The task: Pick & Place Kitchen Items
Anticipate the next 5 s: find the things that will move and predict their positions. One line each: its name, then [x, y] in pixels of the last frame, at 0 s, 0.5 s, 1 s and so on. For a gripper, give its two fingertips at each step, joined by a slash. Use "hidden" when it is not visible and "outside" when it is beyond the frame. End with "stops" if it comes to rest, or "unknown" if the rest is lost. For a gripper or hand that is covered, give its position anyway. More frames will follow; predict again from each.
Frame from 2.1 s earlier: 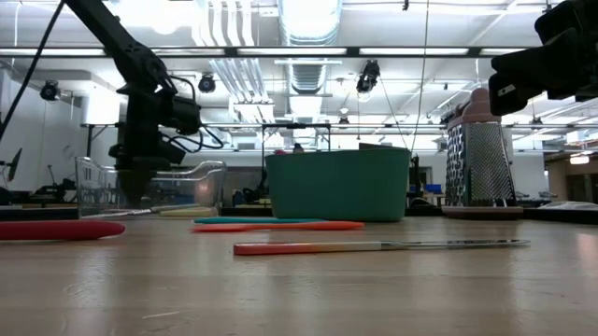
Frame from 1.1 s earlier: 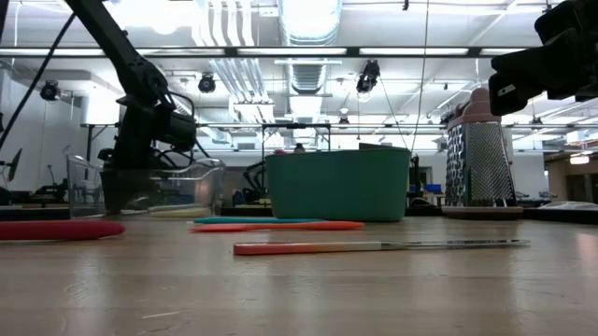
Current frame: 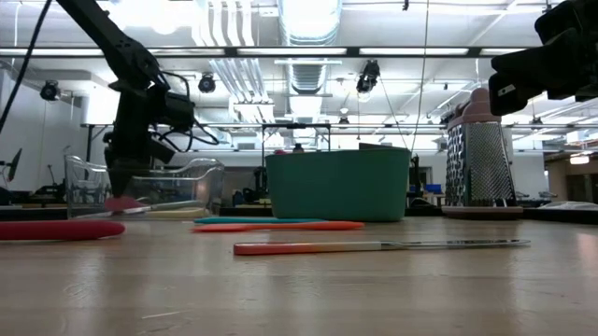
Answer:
pink silicone spatula: [149, 206] [151, 211] [151, 213] [153, 201] [157, 180] [161, 159] [195, 120] [275, 55] [317, 48] [333, 47] [335, 47]
robot's left gripper: [116, 189]/[116, 189] [119, 190]/[119, 190] [117, 196]/[119, 201] [117, 206]/[117, 211] [119, 190]/[119, 190] [122, 162]/[122, 163] [169, 132]/[169, 131] [270, 58]/[269, 57] [307, 66]/[307, 64] [321, 66]/[321, 63] [324, 62]/[324, 59]
robot's right gripper: [493, 63]/[492, 64] [493, 63]/[492, 64] [493, 63]/[492, 64] [493, 63]/[492, 64] [493, 63]/[492, 64] [493, 63]/[492, 64] [493, 63]/[492, 64] [493, 63]/[492, 64] [493, 63]/[492, 64] [493, 49]/[492, 50] [478, 29]/[477, 30]

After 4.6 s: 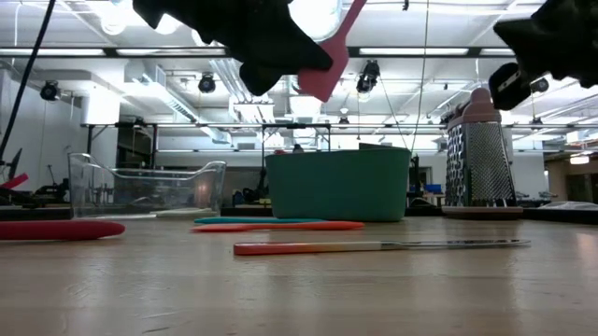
pink silicone spatula: [336, 45] [334, 48] [334, 49] [338, 47] [337, 50] [336, 52] [336, 52] [336, 52] [336, 52] [347, 57] [391, 45]
robot's left gripper: [323, 63]/[324, 61] [322, 63]/[322, 61] [321, 67]/[321, 65] [323, 69]/[323, 67] [321, 73]/[321, 70] [320, 76]/[321, 74] [320, 77]/[321, 73] [321, 77]/[321, 73] [321, 76]/[322, 72] [320, 82]/[324, 67] [318, 76]/[322, 57]
robot's right gripper: [495, 29]/[494, 30] [475, 37]/[474, 38] [459, 43]/[449, 61] [428, 9]/[413, 37] outside/[362, 16] outside outside outside outside outside outside

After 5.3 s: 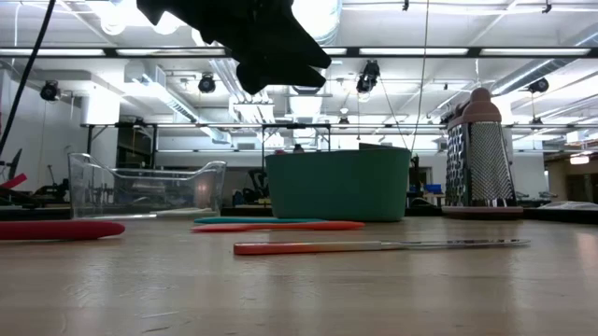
orange-red silicone spatula: [278, 226] [278, 226] [278, 226] [278, 226] [278, 226] [277, 226] [276, 223] [301, 151] [326, 79] [335, 69] [336, 67]
robot's left gripper: [317, 77]/[322, 60] [317, 77]/[323, 59] [317, 77]/[323, 59] [298, 103]/[306, 92] [235, 172]/[236, 170] [224, 218]/[224, 222] [212, 255]/[210, 259] [244, 191]/[244, 191] [278, 94]/[277, 94] [289, 85]/[289, 84] [291, 82]/[291, 81]
robot's right gripper: outside outside outside outside outside outside outside outside/[448, 1] [428, 13]/[427, 29] [420, 17]/[417, 35] [413, 18]/[412, 28]

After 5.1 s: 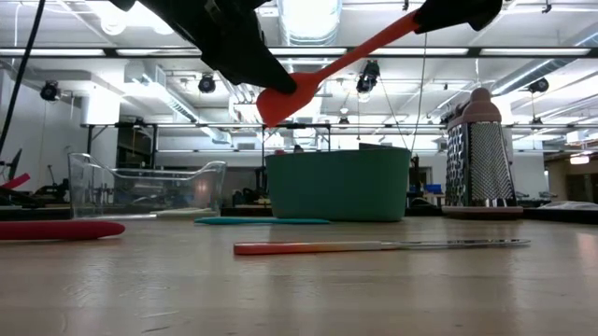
robot's left gripper: [291, 82]/[291, 82] [290, 84]/[290, 83] [291, 83]/[290, 82] [290, 85]/[289, 84] [290, 84]/[290, 83] [290, 83]/[290, 82] [299, 74]/[300, 69] [304, 67]/[305, 58] [297, 82]/[297, 75] [298, 80]/[299, 73] [285, 106]/[288, 101]
robot's right gripper: [413, 22]/[412, 31] [408, 16]/[407, 19] [408, 14]/[406, 22] [406, 20]/[406, 22] [399, 6]/[397, 19] [399, 13]/[398, 20] [407, 11]/[406, 13] outside outside outside outside

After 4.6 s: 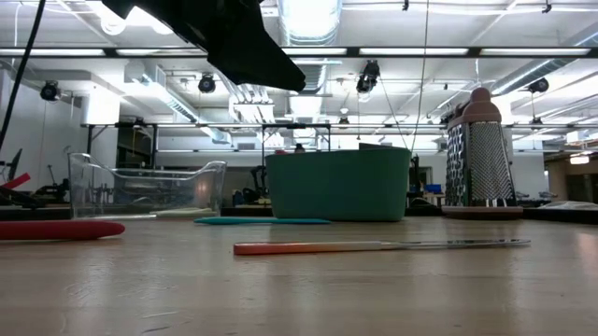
robot's left gripper: [298, 80]/[299, 73] [279, 118]/[283, 114] [287, 165]/[290, 162] [303, 197]/[310, 197] [294, 200]/[304, 203] [292, 203]/[300, 211] [279, 222]/[287, 222] [279, 229]/[280, 229] [298, 195]/[300, 193] [306, 220]/[312, 221] [300, 255]/[300, 257]
robot's right gripper: outside outside [575, 11]/[544, 36] [536, 18]/[512, 36] [525, 19]/[506, 35] [524, 20]/[503, 37] [529, 37]/[506, 51] [526, 37]/[507, 49] [524, 38]/[507, 48] [522, 38]/[507, 48] [501, 39]/[491, 45]

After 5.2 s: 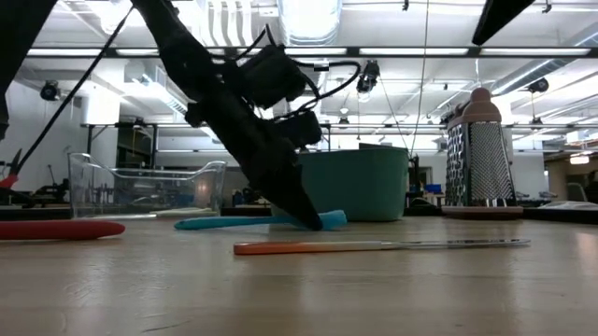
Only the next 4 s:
teal silicone spatula: [262, 220] [271, 127] [271, 104] [271, 97] [276, 98] [320, 68] hidden hidden hidden
robot's left gripper: [311, 224]/[311, 224] [321, 111]/[323, 113] [318, 78]/[321, 81] [320, 68]/[324, 70] [320, 67]/[323, 69] [314, 54]/[327, 56] outside stops
robot's right gripper: [483, 39]/[477, 44] [415, 41]/[417, 54] [348, 49]/[359, 67] [329, 65]/[338, 81] [328, 67]/[330, 70] [348, 42]/[348, 43] outside outside outside

